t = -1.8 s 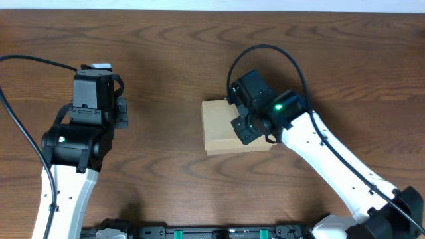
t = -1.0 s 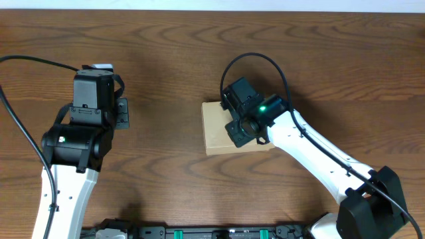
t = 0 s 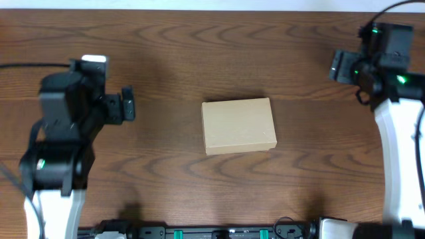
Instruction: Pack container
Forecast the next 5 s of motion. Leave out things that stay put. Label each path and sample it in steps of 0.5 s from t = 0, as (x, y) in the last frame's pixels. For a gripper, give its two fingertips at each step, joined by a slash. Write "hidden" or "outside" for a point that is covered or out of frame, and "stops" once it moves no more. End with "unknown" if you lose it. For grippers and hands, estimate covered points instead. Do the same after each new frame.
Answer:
robot's left gripper: (88, 83)/(130, 87) (95, 126)/(134, 128) (97, 127)/(135, 133) (100, 131)/(139, 139) (96, 135)/(135, 140) (105, 159)/(140, 164) (108, 177)/(142, 183) stops
robot's right gripper: (335, 62)/(368, 67) (329, 111)/(366, 117) (321, 132)/(350, 136) (315, 141)/(343, 141) (310, 142)/(347, 143) (309, 145)/(346, 146) (310, 145)/(347, 146) (325, 114)/(372, 113) (329, 128)/(379, 126) (296, 132)/(332, 130) (294, 134)/(330, 131)

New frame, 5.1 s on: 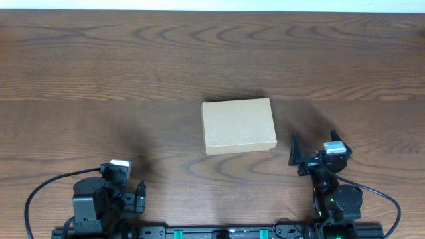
robot's left gripper: (108, 177)/(142, 183) (108, 177)/(142, 183) (108, 177)/(142, 183) (101, 145)/(138, 150) (81, 116)/(124, 115) (81, 124)/(121, 121) (90, 136)/(127, 134) (96, 136)/(132, 134) stops

